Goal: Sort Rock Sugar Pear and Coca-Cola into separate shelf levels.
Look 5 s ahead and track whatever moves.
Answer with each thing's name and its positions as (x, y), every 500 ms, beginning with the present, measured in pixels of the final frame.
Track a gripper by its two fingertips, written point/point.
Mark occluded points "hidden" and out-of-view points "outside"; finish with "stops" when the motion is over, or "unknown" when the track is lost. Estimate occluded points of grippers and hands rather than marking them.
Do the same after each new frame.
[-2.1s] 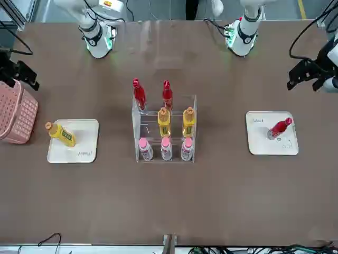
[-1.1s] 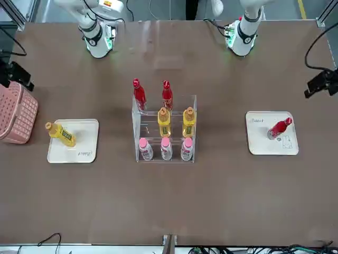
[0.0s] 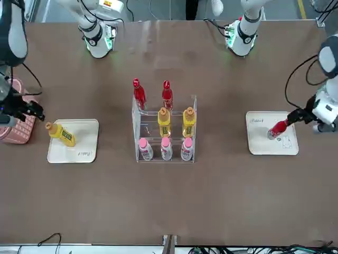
yellow pear drink bottle: (62, 135) (62, 135) (62, 135) (62, 135) (62, 135) (62, 135) (62, 135) (63, 134) (65, 128) (76, 120) (108, 114)
red Coca-Cola bottle: (279, 129) (279, 129) (279, 129) (279, 129) (279, 129) (282, 125) (257, 106) (232, 88) (211, 78) (195, 79) (192, 89)
left gripper: (43, 120)/(25, 120) (49, 122)/(33, 123) (55, 124)/(40, 126) (58, 125)/(44, 128) (57, 125)/(46, 127) (56, 125)/(46, 127) (56, 125)/(46, 127) (56, 124)/(46, 126) (56, 116)/(45, 119) (68, 103)/(56, 105) (103, 97)/(93, 99)
right gripper: (288, 123)/(307, 123) (284, 122)/(301, 123) (281, 122)/(296, 123) (282, 122)/(294, 123) (284, 122)/(293, 123) (288, 117)/(297, 119) (262, 95)/(271, 96) (236, 76)/(245, 74) (213, 64)/(222, 63) (196, 66)/(205, 65) (191, 78)/(200, 78)

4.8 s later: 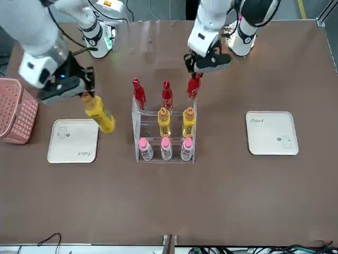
yellow pear drink bottle: (99, 113) (121, 116) (126, 118) (131, 120) (135, 122) (138, 123) (141, 124) (142, 124) stops
red Coca-Cola bottle: (193, 87) (191, 93) (190, 94) (189, 96) (188, 97) stops
left gripper: (93, 95)/(82, 97) (119, 98)/(109, 101) (125, 102)/(115, 104) (130, 105)/(121, 107) (135, 107)/(126, 110) (139, 109)/(130, 111) (142, 110)/(134, 113) (143, 109)/(135, 112) (145, 109)/(136, 112) (146, 108)/(135, 111) (145, 107)/(130, 111)
right gripper: (192, 76)/(201, 76) (189, 81)/(197, 82) (187, 84)/(196, 84) (186, 86)/(194, 86) (184, 87)/(193, 87) (183, 87)/(192, 88) (182, 88)/(191, 88) (189, 95)/(200, 93) (222, 120)/(241, 111) (239, 122)/(255, 112) (256, 120)/(275, 111)

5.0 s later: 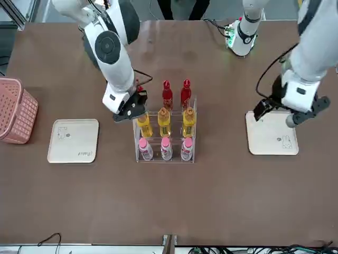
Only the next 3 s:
left gripper: (145, 107)/(130, 111) (109, 112)/(91, 113) (72, 117)/(52, 115) (47, 115)/(25, 112) (40, 105)/(17, 102) (32, 95)/(8, 91) (28, 89)/(3, 85)
right gripper: (256, 120)/(275, 111) (266, 107)/(287, 101) (275, 94)/(300, 92) (281, 86)/(308, 87) stops

